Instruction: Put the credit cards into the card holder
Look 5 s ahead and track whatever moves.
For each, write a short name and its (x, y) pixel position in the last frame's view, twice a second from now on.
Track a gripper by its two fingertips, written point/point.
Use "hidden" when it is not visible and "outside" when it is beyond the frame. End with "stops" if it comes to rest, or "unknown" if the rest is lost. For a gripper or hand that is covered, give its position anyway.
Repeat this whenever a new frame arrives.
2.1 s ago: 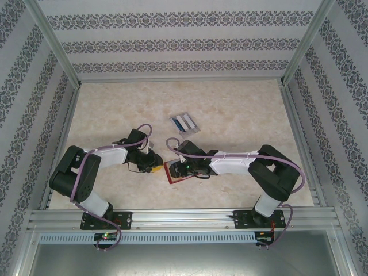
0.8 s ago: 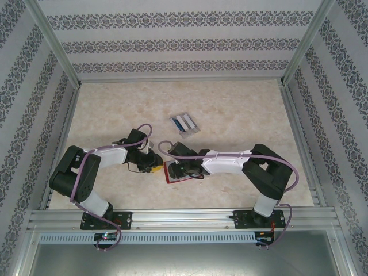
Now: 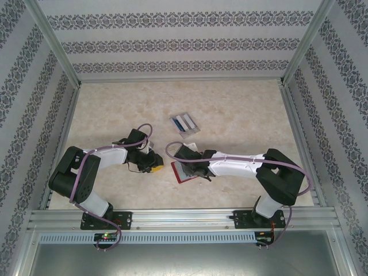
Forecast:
red card holder wallet: (189, 168) (188, 168) (188, 168) (185, 168) (182, 168) stops
robot's left gripper: (160, 168)/(163, 166) (159, 168)/(163, 166) (159, 168)/(163, 166) (159, 165)/(163, 163) (170, 161)/(174, 159) (174, 160)/(178, 158) (170, 159)/(177, 157) (173, 161)/(180, 159) (180, 161)/(186, 159) (190, 159)/(196, 157) (154, 146)/(164, 142)
robot's right gripper: (188, 167)/(195, 164) (183, 172)/(195, 168) (183, 174)/(191, 170) (185, 172)/(188, 171) (181, 171)/(183, 171) (177, 171)/(178, 170) (177, 171)/(178, 170) (176, 171)/(178, 170) (184, 167)/(191, 166) (208, 155)/(217, 155) (195, 134)/(208, 133)

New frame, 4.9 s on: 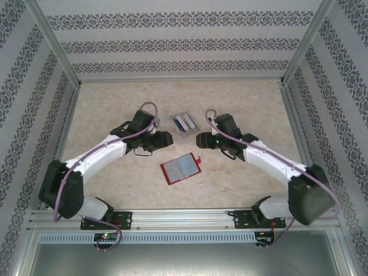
clear plastic card stand: (185, 125) (185, 125) (182, 126) (180, 127) (179, 127) (178, 127) (177, 127) (174, 128) (171, 128) stops
robot's left gripper: (163, 146)/(172, 143) (136, 155)/(148, 150) (135, 158)/(148, 154) (136, 162)/(149, 157) stops
robot's right gripper: (199, 140)/(210, 139) (178, 124)/(190, 122) (174, 129)/(184, 127) (173, 127)/(177, 127) (175, 130)/(178, 130) (172, 130)/(181, 129) (168, 128)/(179, 127) (167, 128)/(173, 128) (168, 129)/(171, 129) (169, 128)/(170, 128) (177, 126)/(177, 126)

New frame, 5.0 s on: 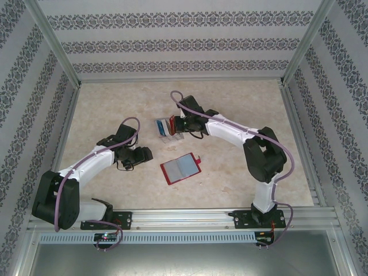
red credit card: (173, 125) (181, 140) (184, 163) (183, 167) (181, 165) (180, 166) (179, 168) (181, 171) (174, 172) stops
robot's left gripper: (138, 164)/(150, 159) (146, 166)/(158, 162) (159, 175)/(165, 174) (160, 174)/(164, 174) (160, 174)/(163, 174) (160, 174)/(162, 174) (160, 174)/(160, 174) (160, 174)/(160, 174) (160, 174)/(160, 174) (160, 174)/(160, 174) (153, 162)/(156, 161)
robot's right gripper: (176, 126)/(177, 126) (189, 138)/(189, 138) (190, 163)/(190, 163) (190, 167)/(190, 168) (187, 165)/(187, 165) (184, 167)/(185, 168) (185, 169)/(185, 169) (187, 171)/(187, 171) (181, 173)/(181, 173) (175, 173)/(179, 173) (186, 167)/(195, 167)

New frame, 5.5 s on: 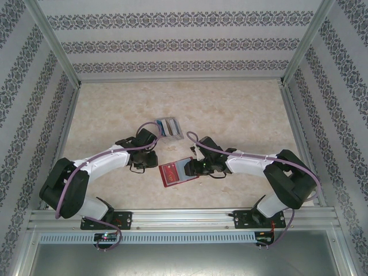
clear plastic card stand: (168, 129) (168, 129) (168, 129) (168, 129) (168, 129) (169, 129) (170, 128) (173, 128) (177, 128) stops
yellow credit card: (168, 127) (168, 127) (168, 127) (168, 127) hidden hidden hidden hidden (177, 122) (184, 142) (187, 169)
robot's left gripper: (151, 164)/(155, 163) (151, 164)/(155, 164) (143, 161)/(153, 158) (124, 155)/(140, 146) (126, 152)/(142, 144) (127, 152)/(142, 144) (126, 150)/(141, 143) (127, 154)/(143, 147) (132, 151)/(147, 145) (146, 147)/(161, 146) (157, 146)/(171, 152)
robot's right gripper: (186, 172)/(193, 172) (187, 172)/(191, 172) (177, 171)/(182, 171) (166, 168)/(173, 168) (165, 124)/(176, 122) (163, 129)/(174, 126) (169, 126)/(179, 122) (175, 121)/(177, 121) (177, 121)/(177, 121) (188, 138)/(189, 138) (193, 167)/(193, 167)

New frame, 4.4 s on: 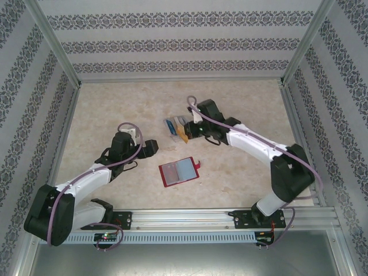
yellow credit card: (182, 134) (187, 168) (185, 171) (184, 170) (184, 170) (184, 171) (185, 170) (187, 170) (183, 173) (181, 175) (179, 174)
robot's left gripper: (141, 147)/(156, 144) (158, 148)/(172, 153) (151, 155)/(165, 156) (152, 175)/(162, 173) (155, 179)/(162, 177) (157, 178)/(163, 176) (157, 178)/(163, 176) (157, 178)/(163, 176) stops
robot's right gripper: (185, 130)/(186, 130) (193, 166)/(193, 166) (188, 167)/(189, 167) (190, 165)/(191, 165) (189, 165)/(190, 165) (187, 166)/(187, 166) (191, 165)/(191, 165) (191, 166)/(191, 166) (188, 169)/(188, 169) (185, 170)/(185, 170) (182, 168)/(183, 168)

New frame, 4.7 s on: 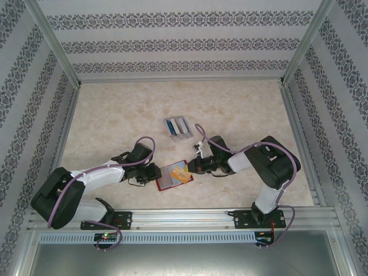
yellow credit card: (180, 175) (178, 174) (176, 173) (174, 172) (172, 172) (174, 172) (174, 170) (176, 168) (177, 168) stops
robot's left gripper: (157, 178)/(160, 177) (157, 177)/(160, 176) (157, 177)/(160, 176) (155, 175)/(159, 174) (153, 174)/(156, 173) (156, 172)/(156, 172) stops
robot's right gripper: (184, 170)/(184, 170) (181, 168)/(182, 168) (179, 167)/(180, 167) (175, 167)/(175, 167) (174, 168)/(174, 168) (178, 168)/(178, 169) (176, 168)/(177, 168) (182, 165)/(182, 165) (182, 165)/(182, 165) (182, 169)/(182, 169) (180, 168)/(180, 168)

